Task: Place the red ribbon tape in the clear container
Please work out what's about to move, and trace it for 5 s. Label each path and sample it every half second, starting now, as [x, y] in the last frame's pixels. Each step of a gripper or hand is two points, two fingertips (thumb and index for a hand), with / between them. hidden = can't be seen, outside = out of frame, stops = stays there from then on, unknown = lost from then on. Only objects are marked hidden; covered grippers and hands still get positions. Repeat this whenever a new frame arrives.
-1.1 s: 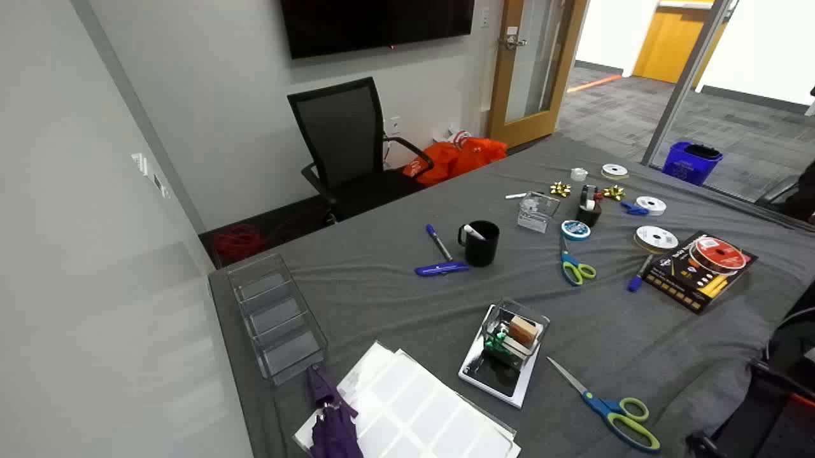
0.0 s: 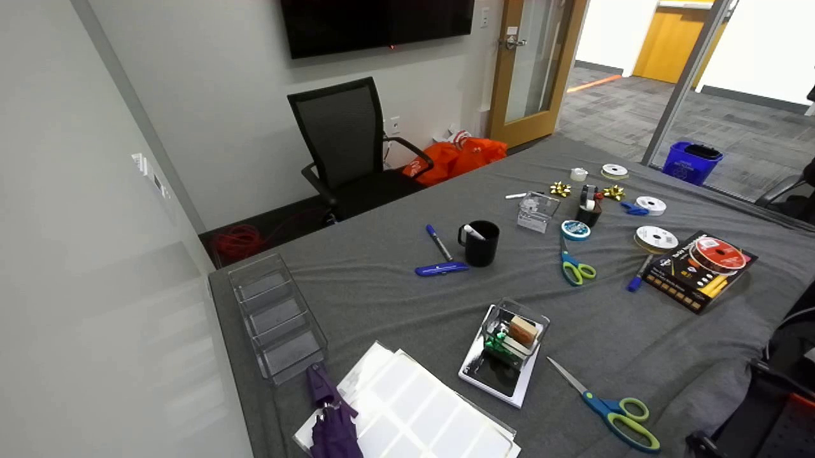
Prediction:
robot gripper: outside outside [735, 167]/[795, 156] [714, 169]/[771, 162] [694, 174]/[749, 170] [685, 185]/[738, 182] [677, 207]/[729, 209] [671, 224]/[722, 227] [673, 241]/[724, 243] [684, 250]/[723, 251] [698, 250]/[715, 250]

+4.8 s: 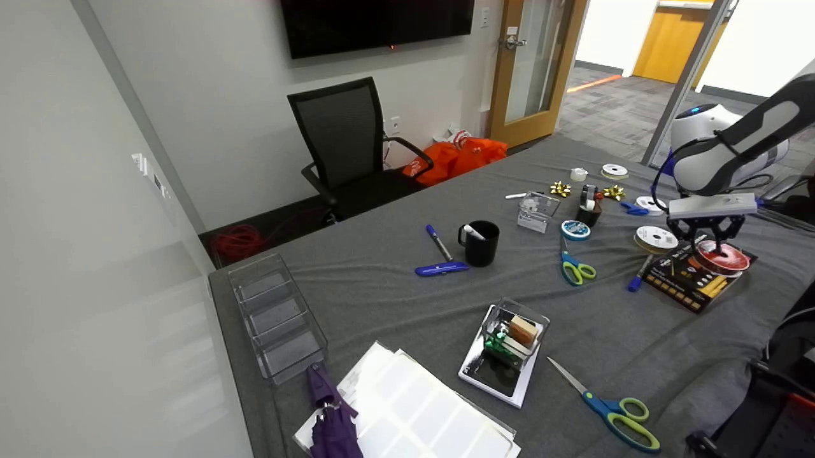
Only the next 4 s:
red ribbon spool: [721, 258] [725, 258] [725, 251] [699, 229] [656, 206] [606, 182] [563, 177] [545, 185] [549, 193]
robot gripper: [693, 251]/[718, 252] [705, 248]/[711, 247] [711, 239]/[716, 238] [695, 215]/[700, 215] [657, 192]/[662, 192] [612, 167]/[617, 168] [570, 164]/[574, 167] [555, 171]/[559, 174] [556, 179]/[560, 182]
human hand: outside outside outside [798, 113]/[789, 123] [768, 111]/[758, 125] [752, 119]/[739, 133] [742, 129]/[730, 142] [742, 136]/[730, 150] [744, 149]/[731, 163]

